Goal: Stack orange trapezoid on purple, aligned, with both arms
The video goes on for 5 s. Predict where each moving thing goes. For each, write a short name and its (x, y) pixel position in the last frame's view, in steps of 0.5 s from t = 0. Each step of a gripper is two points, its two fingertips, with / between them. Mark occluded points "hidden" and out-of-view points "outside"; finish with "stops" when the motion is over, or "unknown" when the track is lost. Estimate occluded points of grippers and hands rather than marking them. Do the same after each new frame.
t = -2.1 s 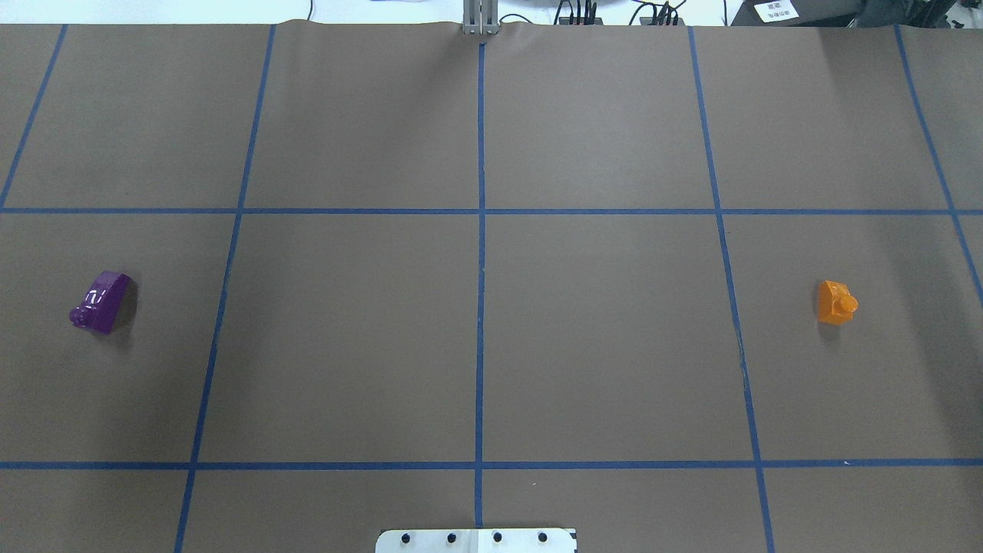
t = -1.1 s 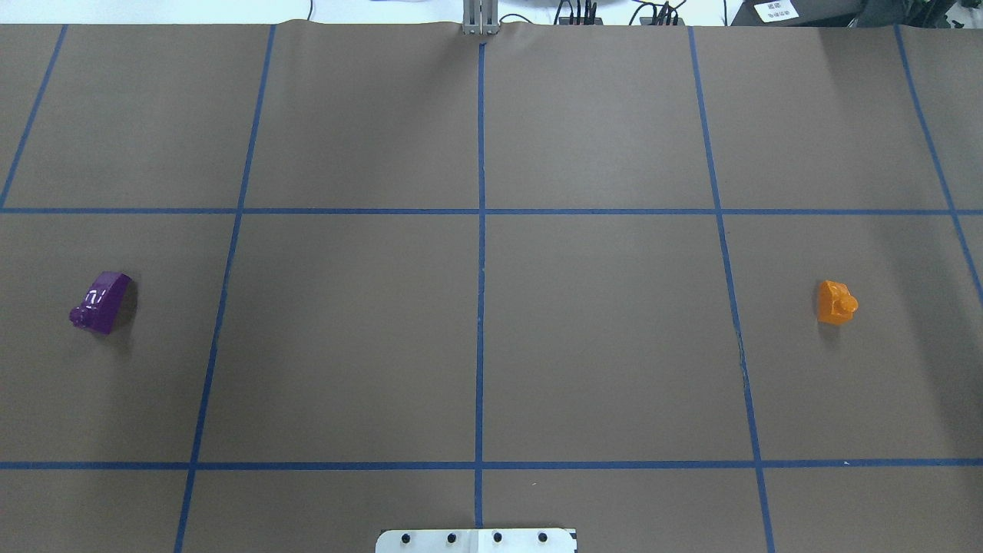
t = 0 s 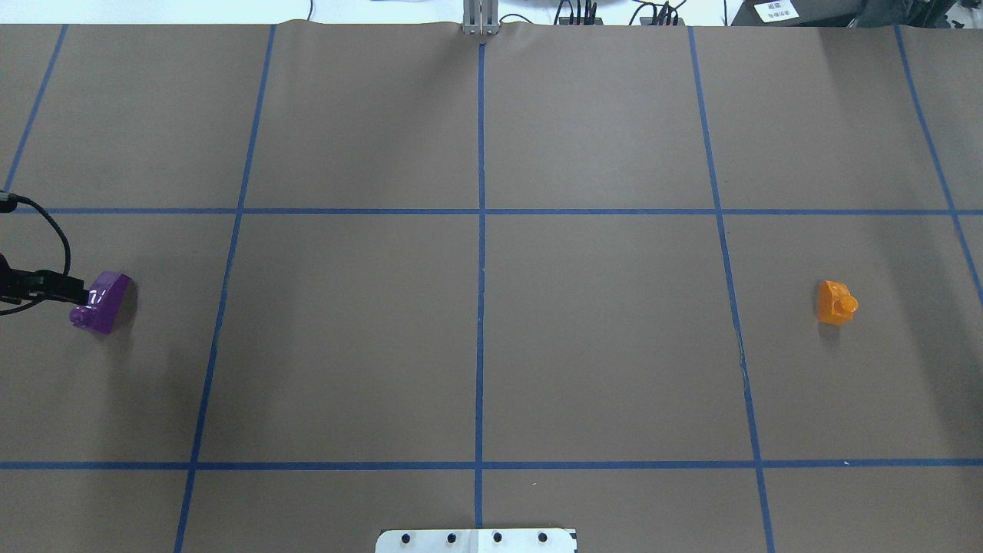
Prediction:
purple trapezoid block: (101, 301) (101, 301) (103, 302) (107, 304) (167, 265) (330, 215) (444, 217) (466, 238) (479, 249) stops
robot's left gripper: (22, 296)/(84, 298) (58, 311)/(114, 314) (74, 314)/(113, 316) (92, 317)/(113, 318) (135, 274)/(157, 275) (309, 222)/(331, 226) (431, 225)/(452, 230) (453, 248)/(472, 253) (466, 257)/(485, 262) (462, 254)/(496, 264) (433, 191)/(490, 203)

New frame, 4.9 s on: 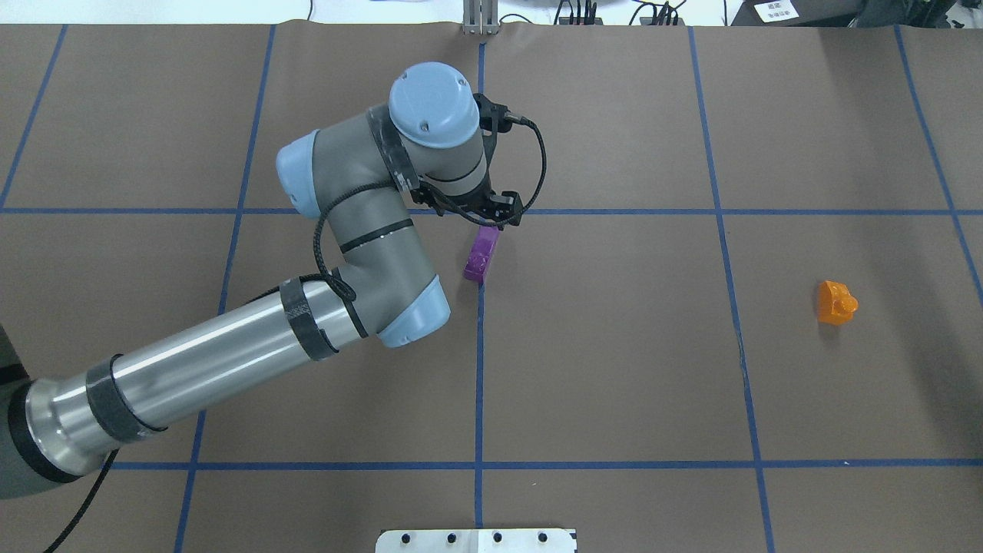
orange trapezoid block: (836, 303) (836, 303) (836, 303) (836, 303) (836, 300) (836, 291) (837, 281) (722, 240) (590, 234) (485, 240) (472, 240)
robot's left gripper: (444, 212)/(499, 226) (395, 153)/(458, 162) (315, 140)/(382, 158) (291, 144)/(357, 164) (291, 147)/(357, 167) (285, 154)/(351, 174) (264, 161)/(328, 182) (170, 139)/(233, 165) (61, 119)/(123, 150) (15, 121)/(77, 154) (13, 123)/(75, 155)
robot's right gripper: outside (932, 223)/outside (846, 263)/(900, 275) (808, 298)/(861, 307) (801, 305)/(852, 313) (812, 308)/(836, 312) (810, 285)/(831, 289) (710, 235)/(732, 239) (541, 245)/(564, 250) (461, 248)/(483, 254) (462, 245)/(482, 253)

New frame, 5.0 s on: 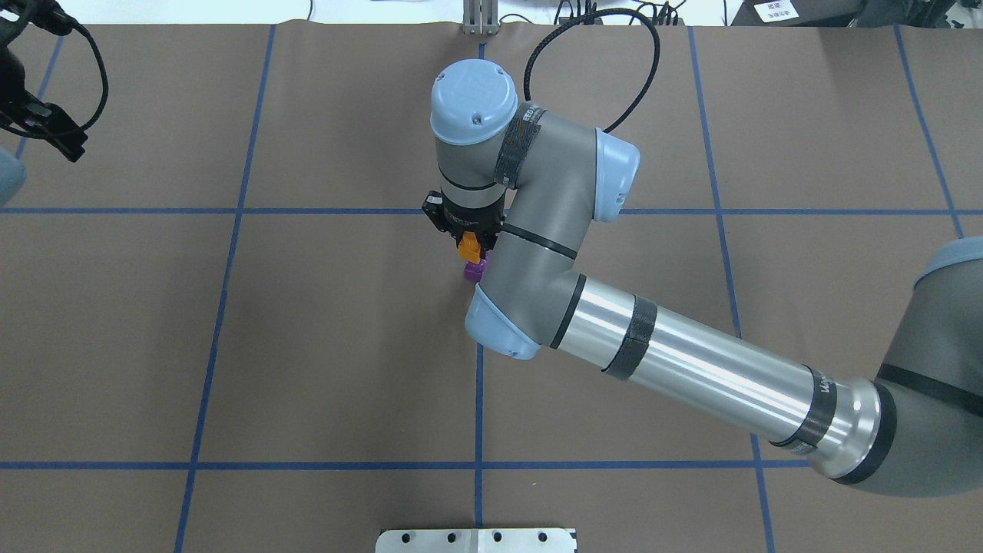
robot's left gripper: (13, 123)/(75, 155) (13, 125)/(74, 157) (12, 126)/(73, 158) (12, 126)/(73, 159) (12, 126)/(73, 159) (12, 126)/(73, 158) (12, 126)/(74, 158) (2, 124)/(62, 154) outside outside outside
robot's right gripper: (462, 245)/(482, 253) (468, 248)/(487, 256) (469, 251)/(488, 259) (465, 252)/(484, 260) (466, 256)/(484, 263) (466, 255)/(486, 263) (445, 234)/(496, 255) (484, 186)/(546, 207) (691, 160)/(759, 165) (926, 166)/outside outside

